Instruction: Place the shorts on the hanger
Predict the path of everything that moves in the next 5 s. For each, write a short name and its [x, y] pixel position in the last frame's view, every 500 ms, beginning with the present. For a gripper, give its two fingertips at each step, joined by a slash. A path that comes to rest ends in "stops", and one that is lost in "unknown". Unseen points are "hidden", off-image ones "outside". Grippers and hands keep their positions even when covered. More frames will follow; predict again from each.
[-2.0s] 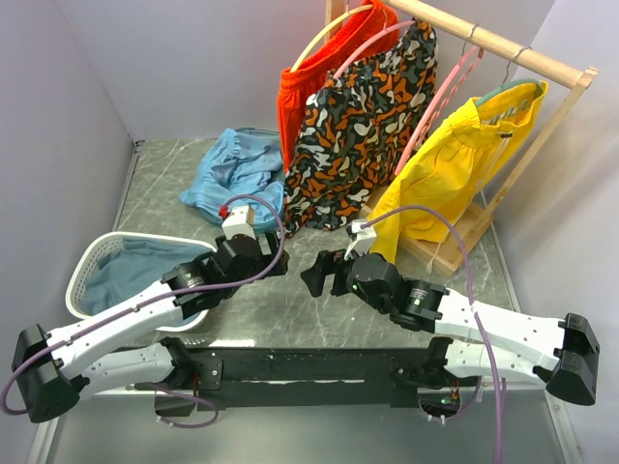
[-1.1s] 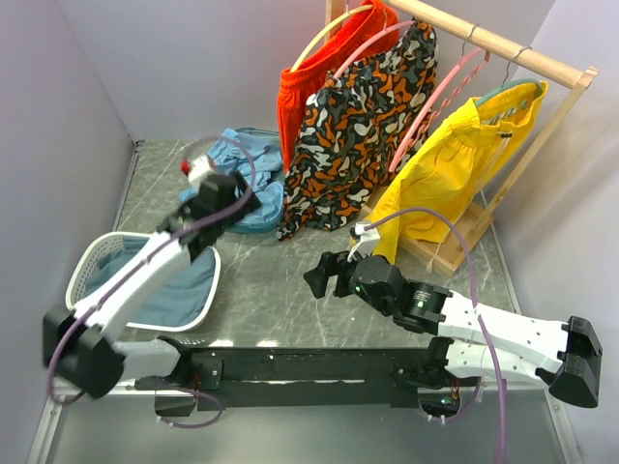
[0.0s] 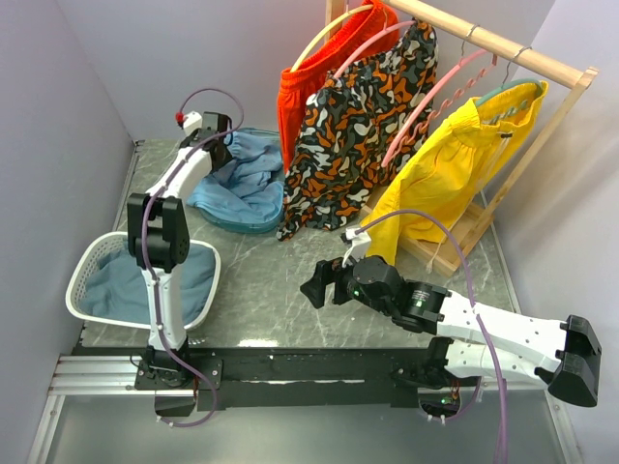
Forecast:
light blue shorts: [237, 179] [239, 179] [240, 180] [240, 179] [234, 173] [225, 154] [242, 189] [294, 291] stops
robot's left gripper: [202, 172]/[219, 163] [204, 168]/[215, 162] [205, 170]/[215, 165] [210, 166]/[210, 166] [200, 121]/[200, 121] [207, 77]/[207, 77] [243, 120]/[243, 120] [269, 295]/[290, 298] [270, 260]/[289, 259] [286, 287]/[306, 285] [300, 297]/[316, 294]
robot's right gripper: [302, 287]/[329, 276] [302, 287]/[329, 276] [302, 287]/[329, 277] [303, 287]/[330, 277] [307, 280]/[336, 269] [310, 258]/[339, 248] [325, 240]/[357, 233] [336, 264]/[367, 261] [328, 279]/[356, 274] [325, 292]/[340, 287] [339, 294]/[341, 294]

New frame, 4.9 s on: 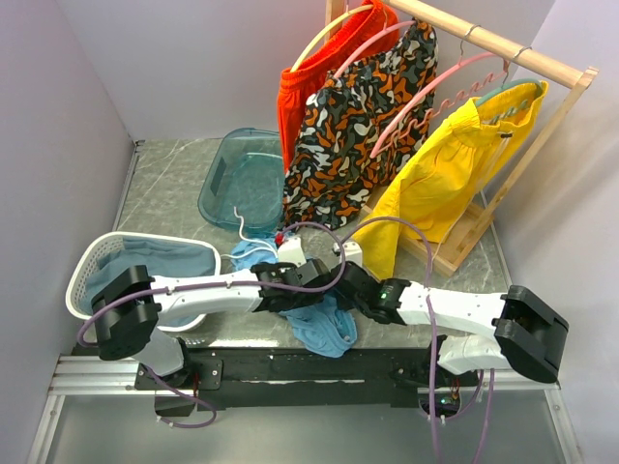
light blue shorts: [297, 294] [297, 292] [298, 281] [295, 226] [296, 263] [298, 287] [298, 292] stops
pink hanger with wavy bar: [438, 99] [438, 99] [438, 99] [438, 99] [438, 99] [438, 99] [438, 99] [438, 99] [440, 94] [440, 89] [437, 68]
robot's left gripper: [299, 297]/[316, 293] [289, 313]/[302, 310] [270, 296]/[270, 296] [203, 173]/[203, 173] [225, 194]/[225, 194] [254, 229]/[268, 227] [354, 113]/[372, 118] [384, 119]/[401, 129] [402, 118]/[404, 119] [402, 114]/[404, 116] [396, 108]/[398, 109]
robot's right gripper: [337, 294]/[341, 293] [339, 286]/[340, 286] [344, 270]/[345, 270] [382, 168]/[383, 168] [358, 205]/[358, 205] [354, 269]/[355, 269] [351, 273]/[352, 273] stops

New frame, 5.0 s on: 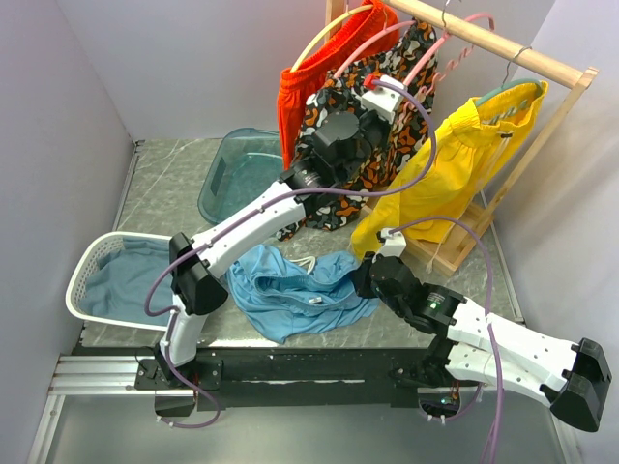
light blue shorts: [298, 292] [298, 292] [298, 292] [300, 289] [303, 278] [305, 272] [305, 267] [305, 269] [294, 249] [283, 237] [289, 234]
pink hanger with wavy bar: [437, 66] [417, 82] [367, 115] [287, 166] [239, 222] [243, 245] [261, 240] [279, 242] [261, 228] [251, 222] [264, 227]
robot's left gripper: [395, 105]/[397, 106] [382, 112]/[384, 114] [349, 132]/[352, 133] [226, 210]/[228, 212] [179, 267]/[181, 269] [184, 279]/[186, 281] [215, 268]/[217, 269] [235, 271]/[236, 272] [202, 269]/[204, 271] [208, 266]/[210, 268] [217, 270]/[218, 272]
robot's right gripper: [353, 274]/[354, 274] [354, 274]/[355, 274] [354, 270]/[355, 270] [348, 251]/[349, 251] [339, 201]/[340, 201] [342, 195]/[343, 195] [316, 195]/[317, 195] [305, 218]/[306, 218] [267, 194]/[267, 193] [253, 217]/[277, 209] [335, 185]/[356, 196]

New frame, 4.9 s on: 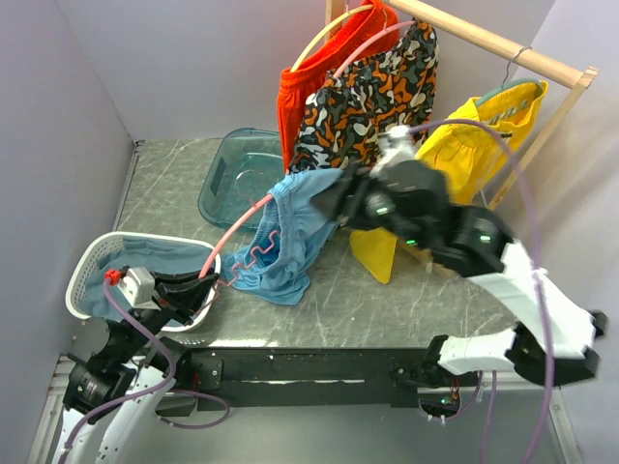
light blue shorts: [289, 233] [289, 239] [295, 243] [297, 248] [297, 248] [299, 245] [300, 241] [299, 234] [301, 223] [310, 211] [319, 207]
pink hanger with wavy bar: [263, 226] [269, 229] [283, 234] [300, 255] [305, 260] [304, 257] [298, 252] [294, 244] [293, 225] [294, 204] [309, 194]
robot's left gripper: [215, 269]/[216, 271] [220, 273]/[221, 275] [230, 270]/[231, 272] [244, 266]/[248, 273] [232, 249]/[245, 258] [250, 269]/[261, 268] [270, 275]/[282, 273] [275, 267]/[278, 266] [268, 273]/[268, 273] [270, 289]/[270, 289] [264, 292]/[264, 292]
robot's right gripper: [312, 199]/[335, 204] [309, 185]/[331, 205] [312, 183]/[329, 206] [315, 189]/[315, 189] [316, 213]/[317, 214] [306, 201]/[307, 202] [301, 192]/[302, 193] [297, 192]/[298, 193] [303, 170]/[304, 172] [303, 150]/[304, 151] [323, 144]/[324, 145]

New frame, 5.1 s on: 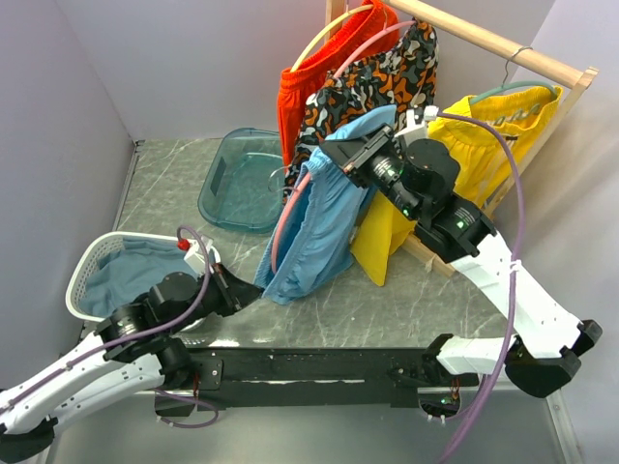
light blue shorts: [320, 207] [325, 220] [323, 218] [287, 239] [287, 263] stops
pink hanger with wavy bar: [312, 193] [326, 201] [328, 188] [301, 206] [302, 232] [301, 234] [301, 234] [303, 231] [305, 230] stops
yellow shorts: [455, 168] [455, 168] [457, 180] [453, 179] [458, 171] [458, 171] [458, 171] [458, 171] [458, 171] [461, 174] [466, 179]
green hanger: [500, 103] [500, 103] [501, 99] [500, 98] [503, 100] [503, 100] [503, 100] [503, 100] [503, 100] [512, 103] [527, 115]
robot's left gripper: [263, 291]/[263, 291] [274, 262]/[274, 262] [272, 214]/[272, 214] [248, 227]/[254, 229] [236, 237]/[261, 251] [229, 254]/[257, 276] [238, 266]/[263, 289] [248, 276]/[271, 302] [255, 273]/[267, 284] [265, 257]/[270, 261] [268, 253]/[273, 257]
robot's right gripper: [325, 142]/[326, 143] [336, 159]/[337, 160] [351, 148]/[351, 150] [317, 173]/[317, 174] [314, 201]/[314, 202] [316, 199]/[316, 200] [315, 199]/[315, 200] [316, 195]/[316, 197] [318, 194]/[318, 196] [322, 189]/[322, 191] [325, 187]/[329, 202]

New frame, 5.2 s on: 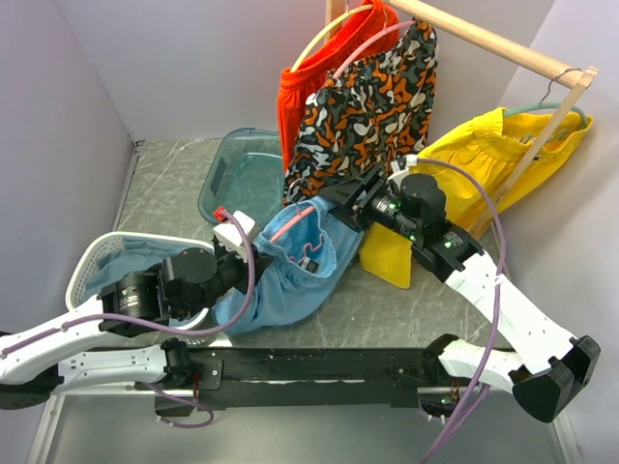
light blue shorts: [288, 267] [281, 265] [294, 251] [321, 218] [352, 182] [381, 159] [403, 145] [413, 139] [414, 133] [409, 131] [408, 135]
pink hanger with wavy bar: [305, 227] [292, 225] [312, 202] [340, 157] [375, 119] [408, 95] [429, 77] [436, 70] [436, 65] [432, 63] [431, 67]
robot's left gripper: [266, 252]/[271, 256] [255, 250]/[260, 253] [268, 245]/[273, 249] [309, 193]/[315, 198] [349, 127]/[354, 132] [375, 101]/[380, 106] [397, 98]/[402, 102] [401, 86]/[406, 90] [400, 84]/[405, 88] [398, 83]/[403, 86] [379, 69]/[414, 90]
robot's right gripper: [319, 192]/[326, 207] [309, 223]/[321, 231] [304, 258]/[319, 255] [329, 260]/[343, 252] [332, 275]/[346, 265] [336, 280]/[350, 270] stops

